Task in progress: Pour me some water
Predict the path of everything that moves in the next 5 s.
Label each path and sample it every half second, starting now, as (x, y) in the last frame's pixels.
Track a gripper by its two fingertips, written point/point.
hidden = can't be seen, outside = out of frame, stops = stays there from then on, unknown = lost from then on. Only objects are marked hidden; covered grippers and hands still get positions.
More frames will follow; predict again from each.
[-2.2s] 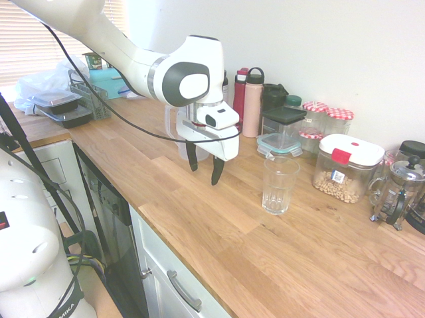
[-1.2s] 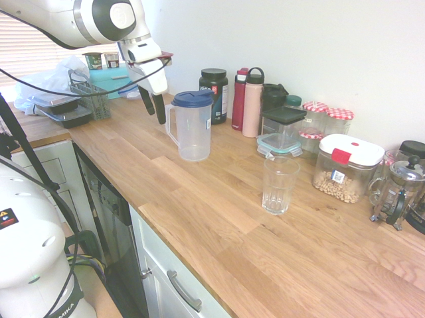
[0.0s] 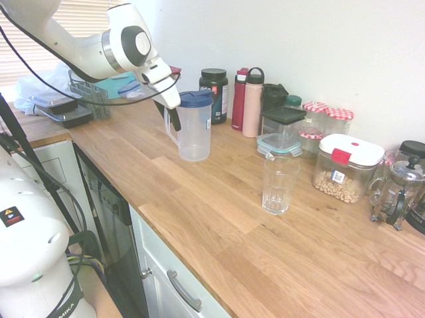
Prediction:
clear pitcher with blue lid: (191, 125) (190, 124) (189, 124) (184, 120) (182, 112) (191, 125) (228, 144) (272, 164) (316, 184) (331, 176) (335, 175)
gripper: (178, 125)/(169, 119) (176, 126)/(171, 122) (172, 123)/(170, 122) (169, 120)/(167, 119) (163, 106)/(161, 105) (172, 114)/(169, 113) (220, 146)/(214, 146) (276, 178)/(269, 178) (325, 163)/(320, 164) (327, 147)/(322, 149) (334, 138)/(328, 141)

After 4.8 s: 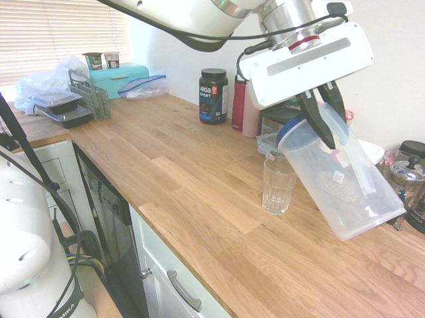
clear pitcher with blue lid: (339, 172) (330, 179) (331, 184) (279, 162) (227, 140) (194, 121) (191, 111) (182, 111) (186, 118) (188, 121) (189, 122)
gripper: (337, 137)/(332, 139) (327, 141)/(322, 144) (328, 147)/(322, 149) (281, 163)/(274, 165) (188, 151)/(183, 150) (179, 110)/(177, 109) (174, 106)/(172, 105) (169, 112)/(167, 111) (174, 119)/(171, 118) (175, 120)/(173, 120) (178, 124)/(172, 123)

